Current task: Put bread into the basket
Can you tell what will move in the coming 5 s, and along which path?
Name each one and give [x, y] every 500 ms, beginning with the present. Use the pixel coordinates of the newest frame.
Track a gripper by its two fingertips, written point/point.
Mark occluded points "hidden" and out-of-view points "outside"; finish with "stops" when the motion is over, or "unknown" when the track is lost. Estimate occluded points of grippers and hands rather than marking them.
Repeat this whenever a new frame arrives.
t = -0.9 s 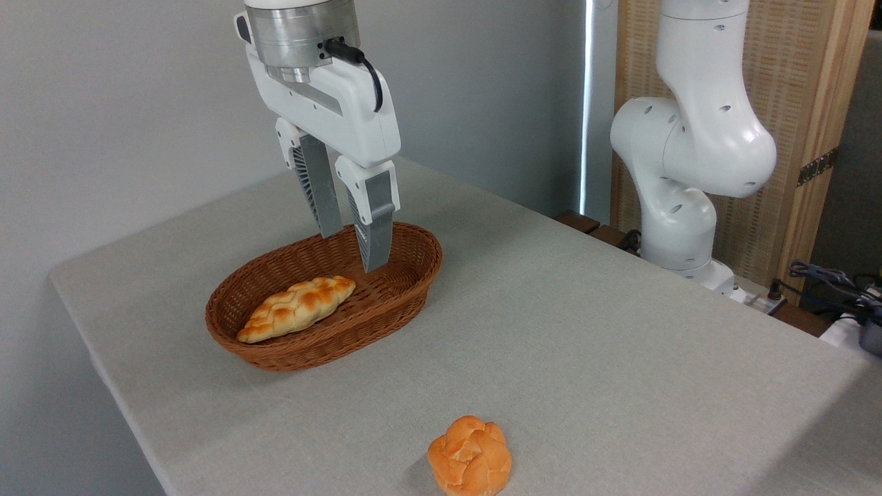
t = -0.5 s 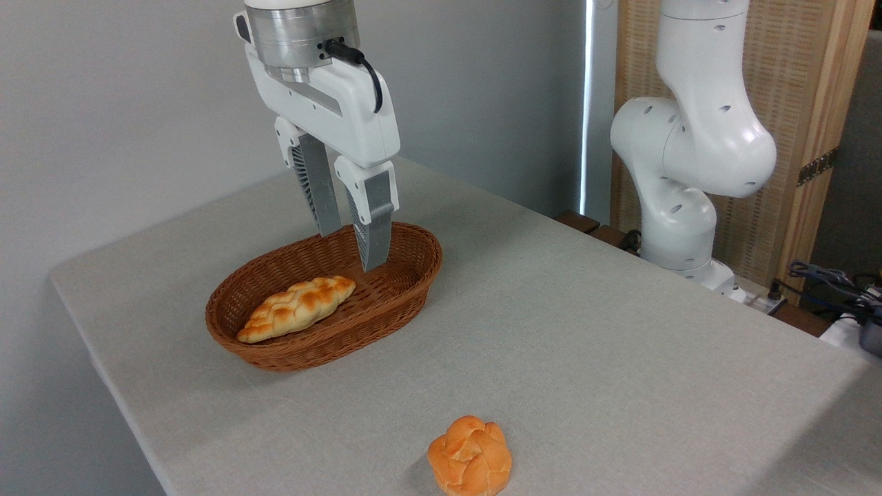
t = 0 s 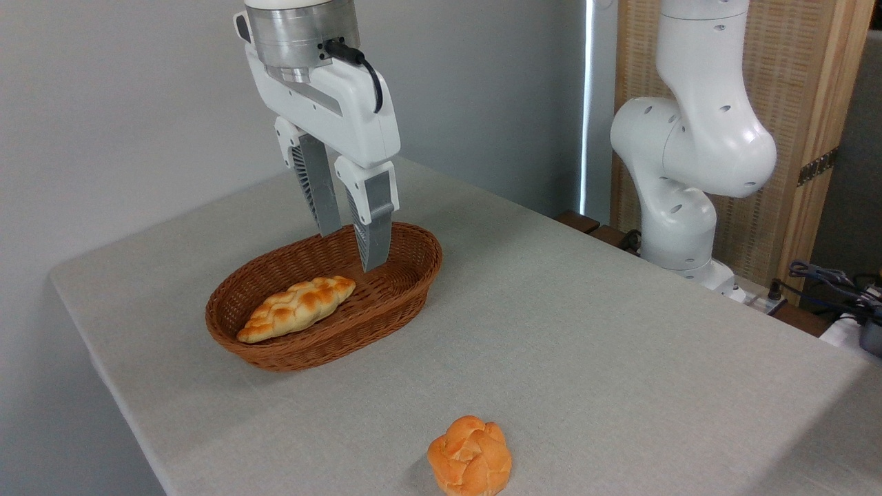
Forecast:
round orange knotted bun: [470, 456] [470, 456] [470, 456] [470, 456] [470, 456] [470, 456] [460, 449] [437, 432] [413, 415] [398, 374] [387, 318]
white gripper with grey fingers: [328, 236]/[371, 271] [327, 237]/[369, 273] [339, 256]/[386, 293] [390, 344]/[442, 387] [440, 387]/[492, 431] [447, 420]/[498, 463] [444, 433]/[490, 471] [423, 415]/[460, 444] [402, 398]/[431, 417] [389, 358]/[412, 374] [379, 303]/[400, 319]

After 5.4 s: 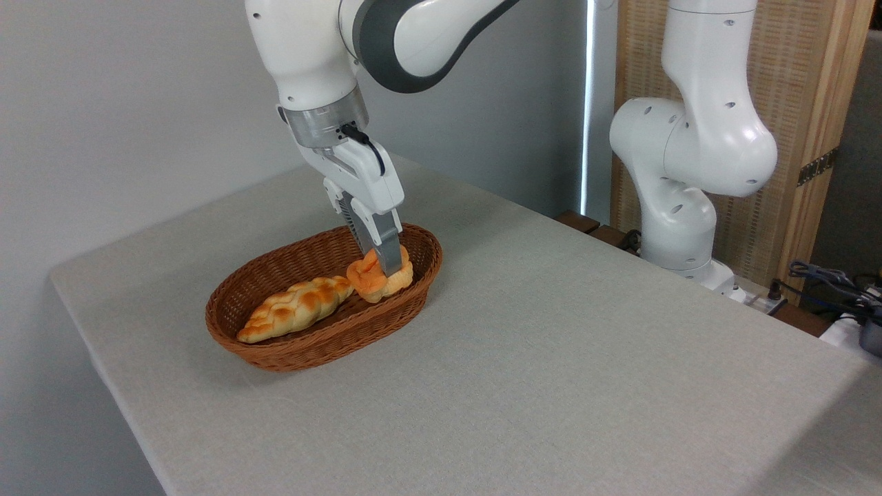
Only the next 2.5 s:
round orange knotted bun: [379, 273] [362, 270] [366, 284] [368, 292] stops
white gripper with grey fingers: [372, 259]/[390, 276] [356, 256]/[375, 274] [349, 251]/[377, 277] [337, 244]/[372, 274] [321, 235]/[361, 268] [316, 233]/[360, 267]

